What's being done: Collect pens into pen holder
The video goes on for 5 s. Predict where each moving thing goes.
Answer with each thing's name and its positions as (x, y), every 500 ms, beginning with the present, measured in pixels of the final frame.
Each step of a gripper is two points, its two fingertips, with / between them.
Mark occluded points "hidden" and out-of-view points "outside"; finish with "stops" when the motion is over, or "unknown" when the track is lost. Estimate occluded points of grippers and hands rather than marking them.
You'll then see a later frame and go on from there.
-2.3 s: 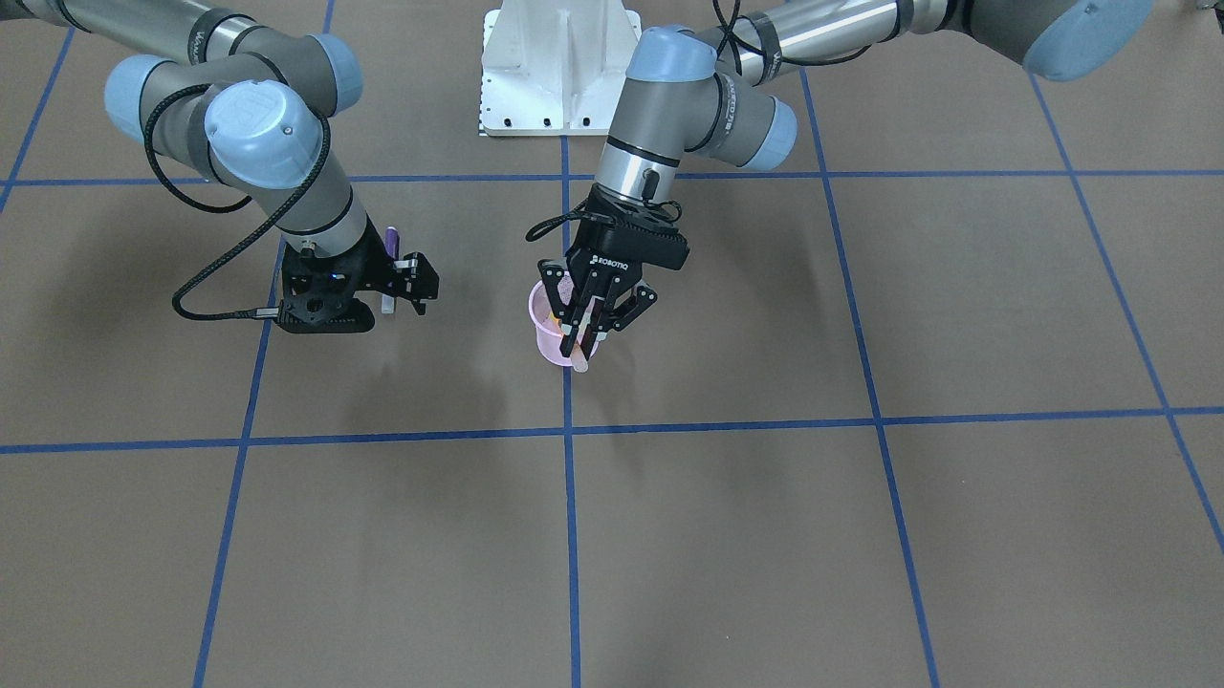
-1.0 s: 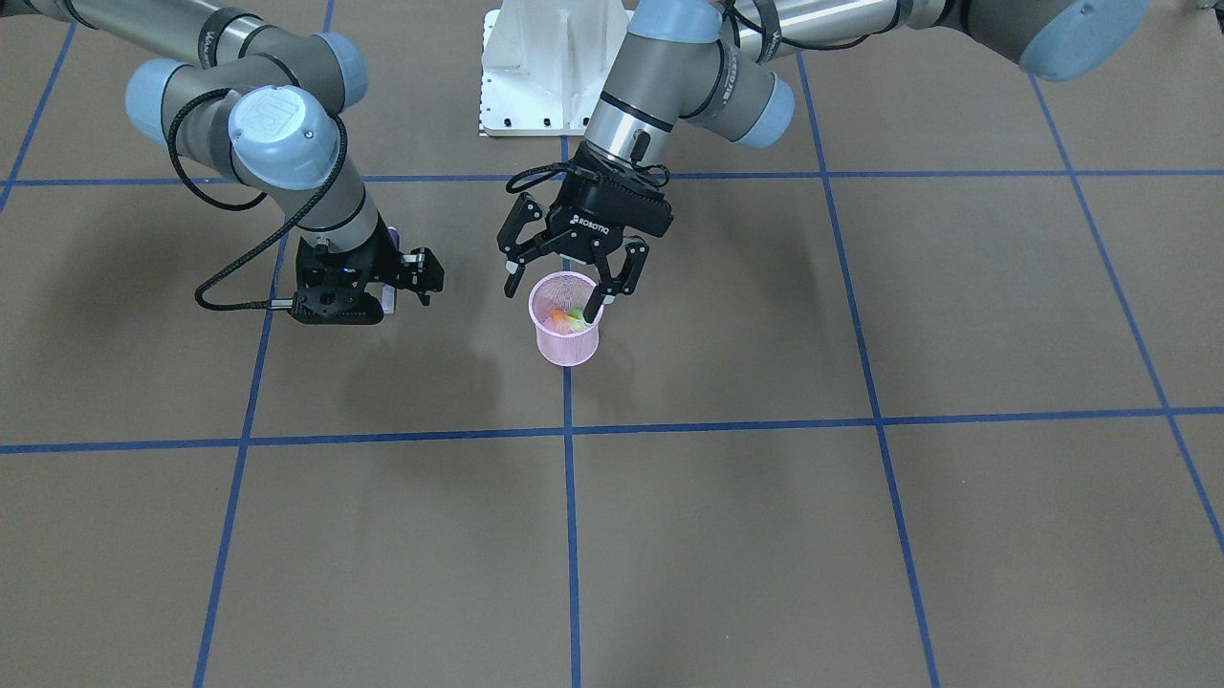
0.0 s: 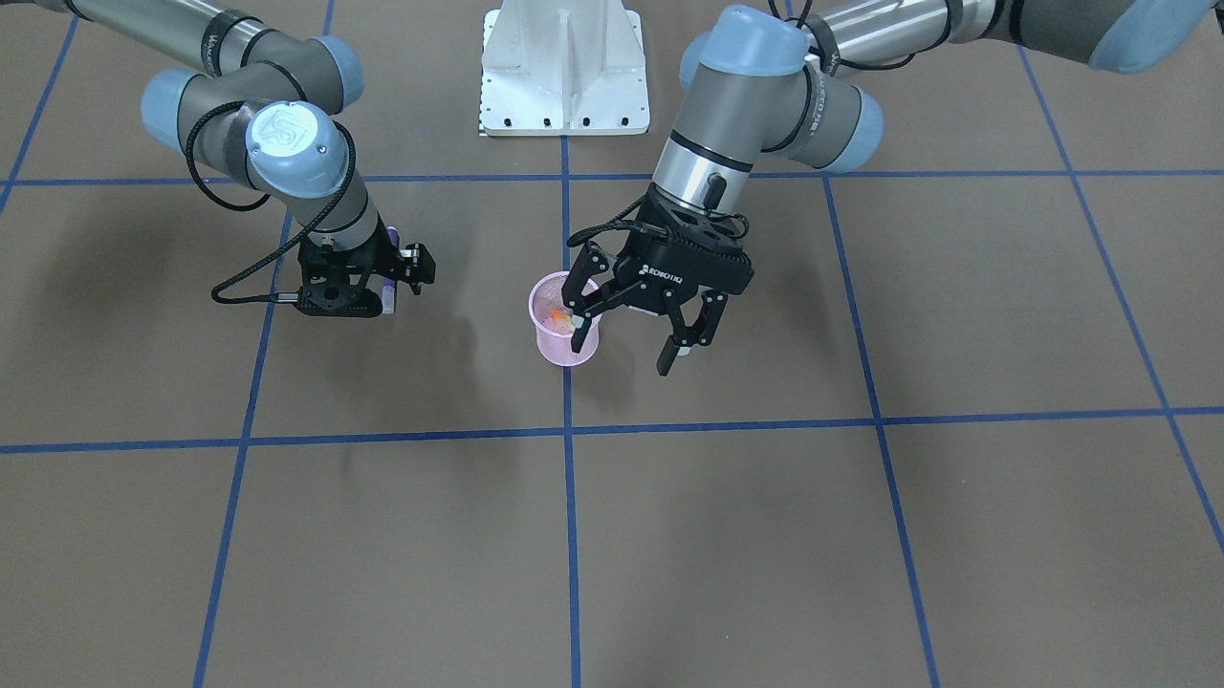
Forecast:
purple pen: (390, 271) (390, 271) (390, 271) (390, 271) (390, 271) (389, 271) (389, 272) (406, 293) (448, 308) (504, 295) (555, 273)
robot's left gripper: (656, 373)/(577, 351) (736, 409)/(655, 388) (777, 421)/(696, 400) (781, 421)/(699, 400) (780, 421)/(701, 401) (778, 422)/(703, 403) (784, 425)/(711, 407) (880, 438)/(806, 419) (1031, 438)/(954, 418) (1087, 428)/(1011, 408) (1094, 424)/(1018, 406)
robot's right gripper: (417, 288)/(351, 287) (416, 283)/(359, 282) (408, 282)/(363, 282) (408, 282)/(366, 281) (403, 283)/(374, 282) (395, 283)/(383, 283) (396, 280)/(384, 280) (413, 303)/(399, 304) (456, 330)/(440, 333) (524, 310)/(508, 314) (566, 281)/(551, 284)

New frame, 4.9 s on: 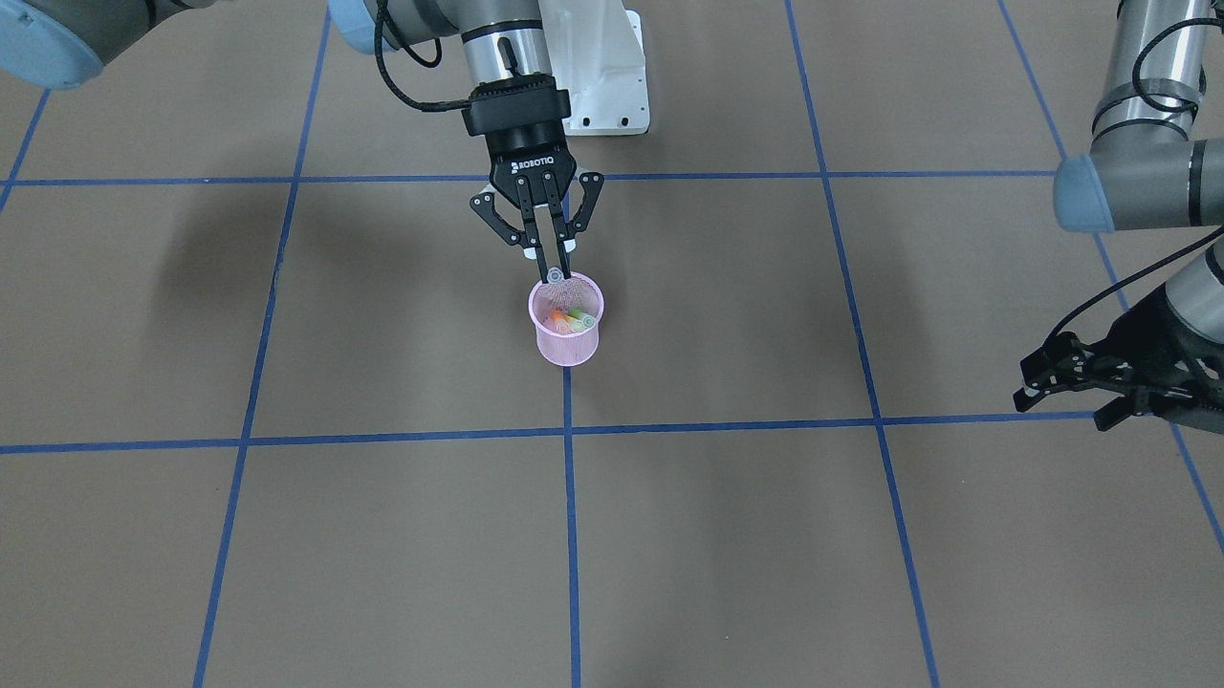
purple pen: (555, 269) (556, 284) (557, 294) (559, 298) (562, 302) (564, 315) (566, 333) stops
robot's left gripper: (1093, 424)/(1018, 406) (1093, 423)/(1018, 405) (1093, 424)/(1018, 406) (1092, 426)/(1018, 408) (1092, 426)/(1018, 408) (1091, 426)/(1017, 408) (1101, 428)/(1026, 411) (1181, 427)/(1099, 413) outside/(1206, 390) outside outside
robot's right gripper: (564, 280)/(548, 283) (563, 293)/(549, 295) (562, 299)/(548, 301) (563, 304)/(549, 306) (566, 302)/(552, 305) (588, 297)/(544, 305) (610, 275)/(534, 293) (535, 285)/(451, 305) (282, 320)/(187, 347) (16, 328)/outside outside

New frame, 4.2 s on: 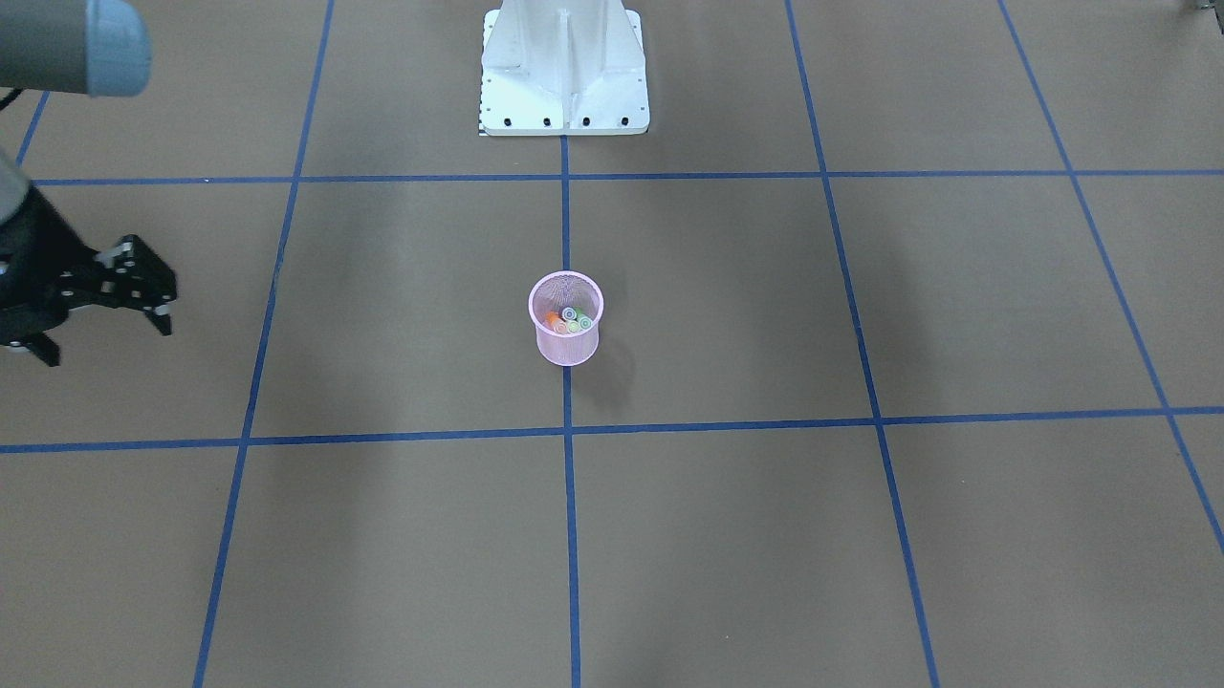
robot's right gripper: (165, 329)/(63, 358) outside outside outside outside outside outside outside outside outside outside

